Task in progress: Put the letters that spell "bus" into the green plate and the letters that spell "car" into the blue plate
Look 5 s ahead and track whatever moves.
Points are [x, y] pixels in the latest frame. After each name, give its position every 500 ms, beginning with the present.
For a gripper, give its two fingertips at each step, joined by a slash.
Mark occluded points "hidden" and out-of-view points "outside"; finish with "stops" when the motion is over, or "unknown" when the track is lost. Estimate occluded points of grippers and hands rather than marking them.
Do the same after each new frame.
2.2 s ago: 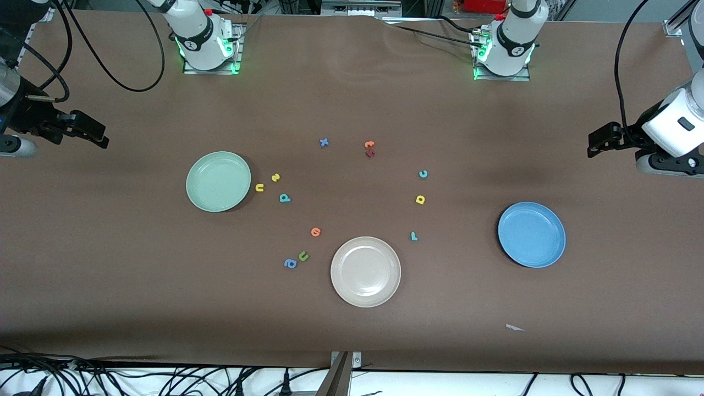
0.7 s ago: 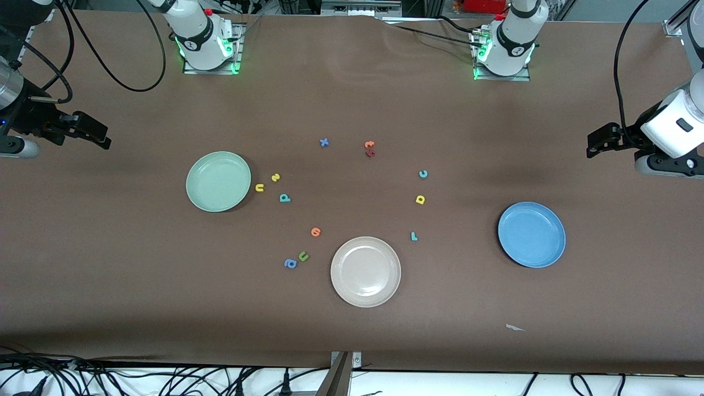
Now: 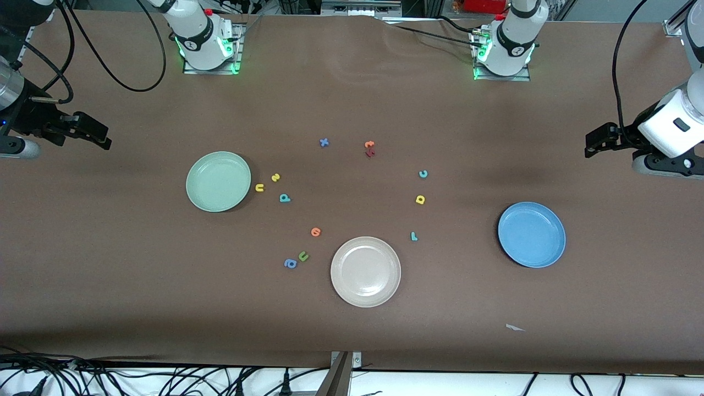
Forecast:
robot's left gripper: [588, 153]/[632, 158] [587, 153]/[632, 158] [587, 153]/[632, 158] [587, 153]/[632, 158] [587, 153]/[632, 158] [587, 153]/[632, 158] [587, 153]/[632, 158] [514, 186]/[553, 189] [425, 204]/[455, 205] [408, 192]/[436, 194] [406, 197]/[432, 201]
robot's right gripper: [66, 143]/[108, 146] [65, 143]/[107, 147] [66, 143]/[108, 147] [67, 143]/[109, 147] [69, 144]/[111, 148] [71, 145]/[113, 148] [77, 149]/[118, 152] [115, 155]/[154, 156] [198, 169]/[230, 174] [253, 162]/[273, 174] [272, 169]/[285, 181]

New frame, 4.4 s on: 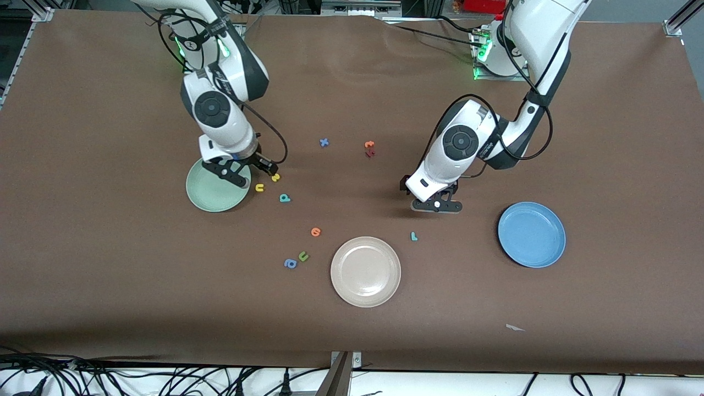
yellow letter s: [275, 177] [275, 177] [275, 177] hidden hidden hidden hidden [235, 175] hidden hidden hidden
robot's left gripper: [408, 192]/[437, 194] [405, 197]/[432, 200] [408, 197]/[430, 200] [412, 200]/[425, 202] [414, 201]/[423, 202] [448, 214]/[457, 215] [506, 226]/[515, 228] [495, 222]/[520, 231] [438, 222]/[469, 226] [408, 233]/[438, 233] [406, 236]/[432, 232]
robot's right gripper: [247, 162]/[269, 173] [270, 166]/[286, 180] [274, 172]/[285, 182] [272, 176]/[281, 184] [274, 179]/[278, 183] [249, 182]/[254, 186] [221, 177]/[228, 181] [220, 175]/[243, 190] [248, 174]/[263, 196] [272, 183]/[280, 207] [278, 186]/[285, 208]

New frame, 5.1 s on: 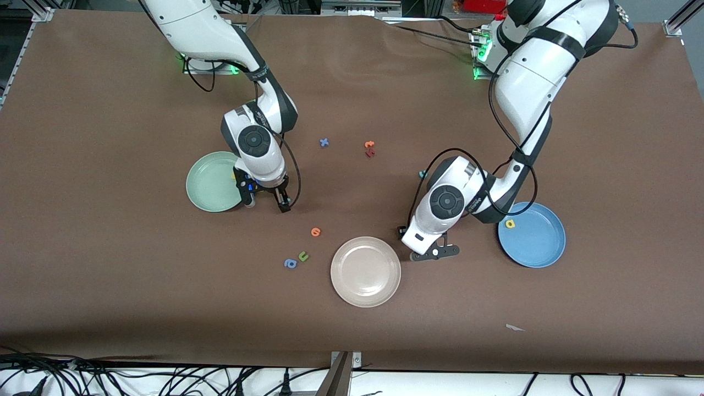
robot's left gripper: [405, 236]/[429, 232] [407, 237]/[423, 235] [412, 237]/[418, 236] [413, 237]/[418, 236] [451, 238]/[457, 238] [512, 241]/[519, 242] [494, 235]/[515, 242] [431, 216]/[460, 218] [418, 180]/[446, 179] [413, 173]/[435, 171] [413, 176]/[430, 174]
robot's right gripper: [279, 185]/[286, 207] [284, 194]/[287, 201] [275, 192]/[279, 198] [221, 176]/[227, 182] [208, 171]/[223, 183] [236, 168]/[257, 187] [245, 170]/[253, 195] [257, 173]/[261, 198] [261, 174]/[265, 195] stops

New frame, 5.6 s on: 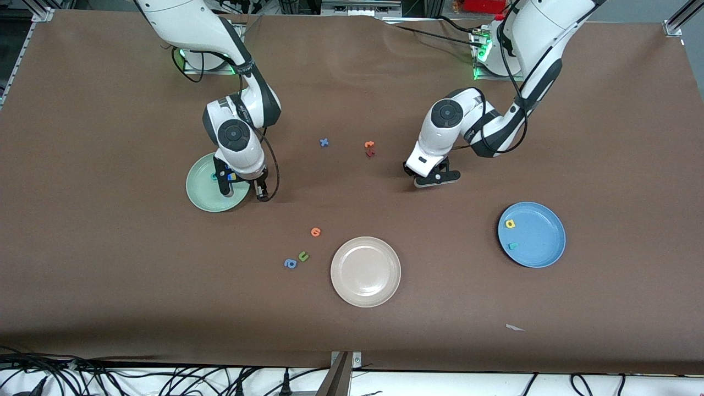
robot's left gripper: [415, 176]/[425, 174] [417, 177]/[424, 175] [457, 199]/[466, 198] [527, 218]/[541, 219] [535, 235]/[568, 234] [564, 224]/[598, 225] [593, 184]/[633, 187] [606, 152]/[651, 155] stops
robot's right gripper: [260, 179]/[264, 195] [260, 183]/[263, 194] [261, 189]/[263, 196] [227, 182]/[230, 189] [204, 178]/[212, 190] [200, 169]/[223, 191] [181, 169]/[215, 184] [136, 159]/[178, 164] [95, 135]/[135, 136] [70, 112]/[110, 115] [72, 129]/[113, 133]

